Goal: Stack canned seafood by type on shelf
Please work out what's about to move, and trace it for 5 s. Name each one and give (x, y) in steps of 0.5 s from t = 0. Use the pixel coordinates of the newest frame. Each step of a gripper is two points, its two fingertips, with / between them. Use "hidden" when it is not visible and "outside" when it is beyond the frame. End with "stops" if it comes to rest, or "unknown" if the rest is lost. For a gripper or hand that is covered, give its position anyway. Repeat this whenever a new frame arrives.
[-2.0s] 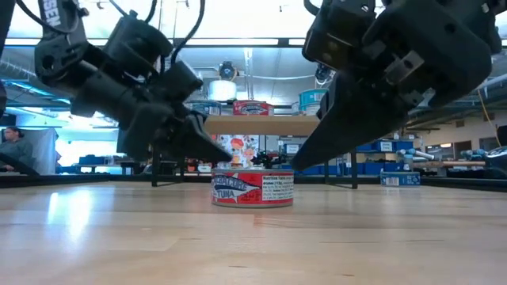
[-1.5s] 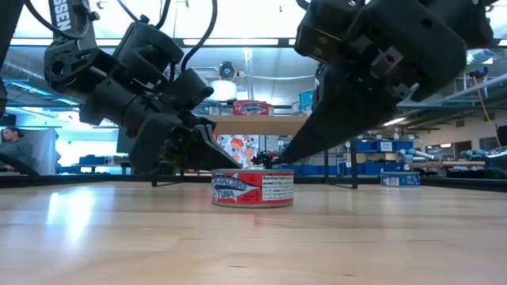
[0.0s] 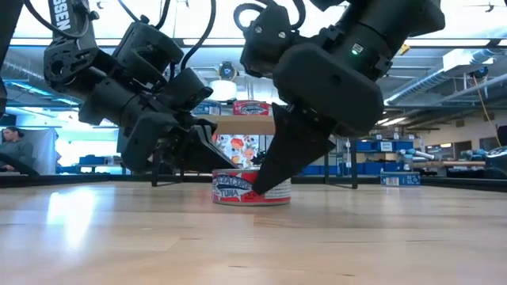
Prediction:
red tuna can: (251, 187) (249, 176) (246, 165) (241, 163) (241, 163) (250, 163) (260, 164) (266, 164) (276, 165) (283, 165) (286, 165)
robot's left gripper: (238, 173)/(238, 173) (236, 177)/(236, 177) (232, 182)/(232, 182) (230, 184)/(230, 184) (229, 184)/(229, 184) (225, 166)/(225, 166) (214, 169)/(214, 169) (213, 170)/(213, 171) (213, 171)/(212, 172) (213, 171)/(212, 172) (208, 176)/(208, 177)
robot's right gripper: (260, 192)/(260, 192) (250, 169)/(250, 169) (243, 138)/(243, 138) (236, 126)/(237, 126) (235, 128)/(235, 128) (223, 120)/(225, 120) (245, 103)/(248, 99) (256, 125)/(250, 114) (267, 146)/(259, 137) (276, 150)/(269, 141) (285, 151)/(281, 146)

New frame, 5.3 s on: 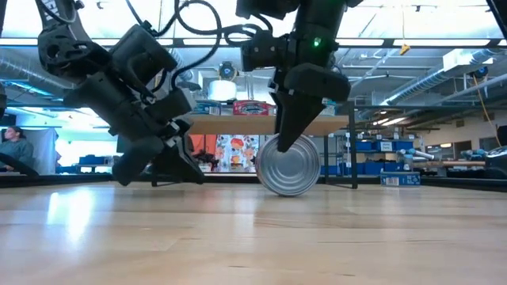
red tuna can: (288, 165) (274, 135) (264, 50) (262, 73) (258, 81) (254, 87) (255, 89) (255, 91) (256, 92) (258, 96) (257, 98)
robot's left gripper: (204, 182)/(204, 182) (201, 186)/(201, 187) (199, 167)/(198, 167) (190, 149)/(190, 149) stops
robot's right gripper: (283, 149)/(279, 144) (271, 118)/(267, 113) (262, 44)/(261, 30) (260, 69)/(260, 57) (252, 78)/(252, 67) (252, 84)/(251, 73) (247, 89)/(247, 74) (249, 94)/(249, 77) (247, 101)/(251, 87) (250, 97)/(258, 89) (251, 90)/(259, 85)

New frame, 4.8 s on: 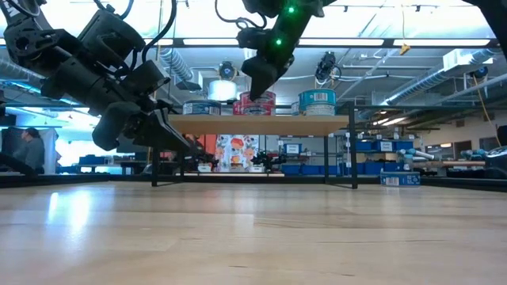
blue seafood can: (400, 179) (400, 179) (400, 179) (400, 179) (400, 179) (400, 179) (400, 179) (401, 179) (407, 180) (427, 181) (449, 181)
robot's right gripper: (252, 99)/(260, 92) (256, 58)/(264, 56) (318, 36)/(318, 35) (381, 78)/(381, 78) (399, 115)/(399, 115) (415, 139)/(415, 139) (402, 156)/(402, 156) (409, 173)/(409, 173) (416, 176)/(416, 176) (443, 175)/(443, 175) (445, 163)/(445, 163)

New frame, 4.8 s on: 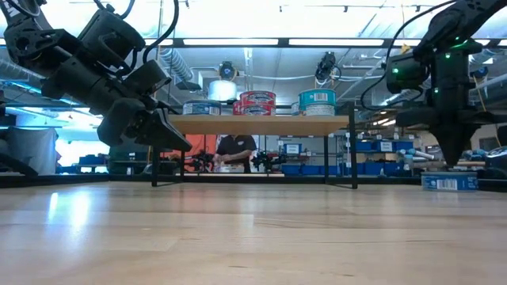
blue seafood can: (449, 181) (449, 181) (449, 182) (432, 184) (413, 185) (404, 186) (404, 186) (393, 186) (350, 185) (299, 185) (279, 184)
robot's left gripper: (190, 149)/(190, 149) (190, 149)/(190, 149) (190, 150)/(190, 150) (190, 150)/(190, 150) (190, 150)/(190, 150) (190, 150)/(190, 150) (190, 150)/(189, 150) (190, 149)/(190, 149) (193, 144)/(193, 145) (195, 141)/(195, 141) (196, 137)/(196, 137)
robot's right gripper: (453, 164)/(453, 164) (431, 165)/(431, 165) (437, 178)/(437, 178) (429, 178)/(429, 178) (390, 173)/(390, 173) (395, 157)/(395, 157) (454, 163)/(454, 163) (436, 204)/(436, 204) (355, 171)/(355, 171) (310, 134)/(310, 134) (285, 110)/(285, 110)

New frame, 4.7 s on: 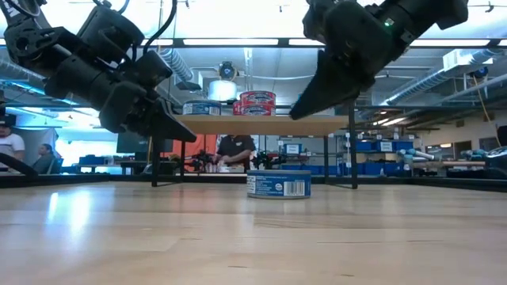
blue seafood can: (279, 184) (279, 184) (279, 184) (279, 184) (279, 184) (272, 185) (259, 185) (257, 185) (256, 185) (239, 173) (234, 165)
robot's left gripper: (195, 140)/(195, 140) (198, 134)/(198, 134) (205, 119)/(205, 119) (214, 132)/(214, 132) (221, 155)/(221, 155) (229, 158)/(229, 158) (236, 161)/(236, 161) (252, 171)/(252, 171) (258, 185)/(258, 185) stops
robot's right gripper: (292, 119)/(293, 119) (277, 98)/(277, 98) (284, 105)/(285, 105) (285, 105)/(285, 105) (284, 144)/(284, 144) (292, 175)/(292, 175) (267, 163)/(267, 163) (277, 151)/(277, 151) (287, 197)/(286, 196) (264, 173)/(264, 173) (249, 150)/(249, 150)

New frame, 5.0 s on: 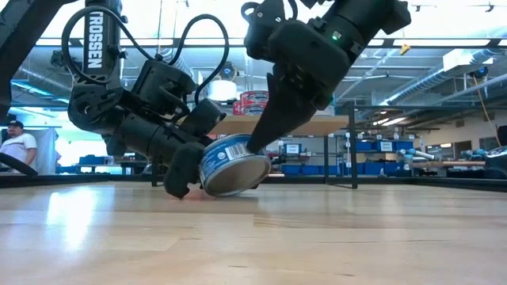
blue seafood can: (234, 165) (228, 163) (223, 161) (223, 160) (222, 160) (218, 160) (195, 161) (170, 160) (156, 159) stops
robot's left gripper: (257, 187)/(257, 187) (254, 185)/(254, 185) (250, 192)/(250, 192) (250, 191)/(250, 191) (246, 184)/(246, 185) (229, 159)/(229, 159) (227, 152)/(227, 152) (227, 152)/(226, 152) (225, 150)/(225, 150) (199, 133)/(199, 133) (173, 109)/(173, 110)
robot's right gripper: (249, 150)/(249, 150) (229, 131)/(230, 132) (226, 126)/(227, 126) (227, 127)/(228, 128) (227, 128)/(227, 128) (227, 128)/(227, 128) (229, 132)/(229, 132) (228, 130)/(228, 131) (227, 130)/(228, 130) (226, 131)/(227, 131) (221, 129)/(222, 129)

